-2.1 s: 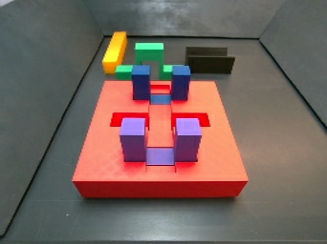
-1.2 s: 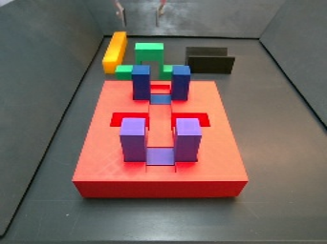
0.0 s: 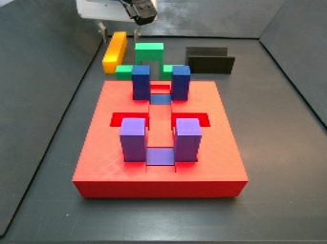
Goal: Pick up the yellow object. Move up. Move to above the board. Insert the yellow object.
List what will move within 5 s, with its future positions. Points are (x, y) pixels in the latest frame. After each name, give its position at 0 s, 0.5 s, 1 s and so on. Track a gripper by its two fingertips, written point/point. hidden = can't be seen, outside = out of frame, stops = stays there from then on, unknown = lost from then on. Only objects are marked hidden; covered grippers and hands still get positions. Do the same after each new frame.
yellow bar: (115, 51) (115, 51) (115, 51) (115, 51) (115, 51) (114, 51) (113, 50) (110, 47) (108, 30) (104, 9) hidden
gripper: (135, 45)/(107, 43) (130, 49)/(102, 46) (127, 52)/(101, 49) (127, 55)/(101, 52) (123, 55)/(106, 53) (123, 53)/(111, 52) (121, 53)/(109, 52) (118, 53)/(106, 52) (116, 38)/(103, 37) outside outside

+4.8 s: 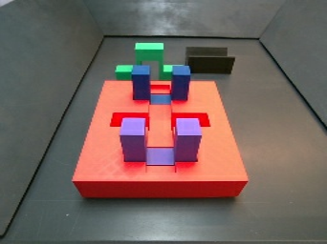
yellow bar: hidden hidden hidden hidden hidden (151, 23) (162, 52) (173, 80) (169, 87) (162, 88) (161, 93)
gripper: outside outside outside outside outside (167, 26)/(135, 26) (178, 67)/(151, 68) (184, 87)/(159, 87) (178, 89)/(154, 89) (169, 89)/(144, 89) (172, 93)/(148, 93)

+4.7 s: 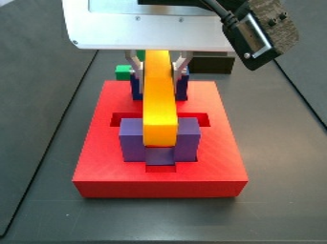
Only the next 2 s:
yellow bar: (159, 88) (163, 97) (165, 107) (163, 118) (162, 119)
gripper: (169, 89)/(145, 89) (174, 96)/(150, 96) (174, 108)/(151, 108) (172, 120)/(150, 120) (172, 120)/(150, 121)

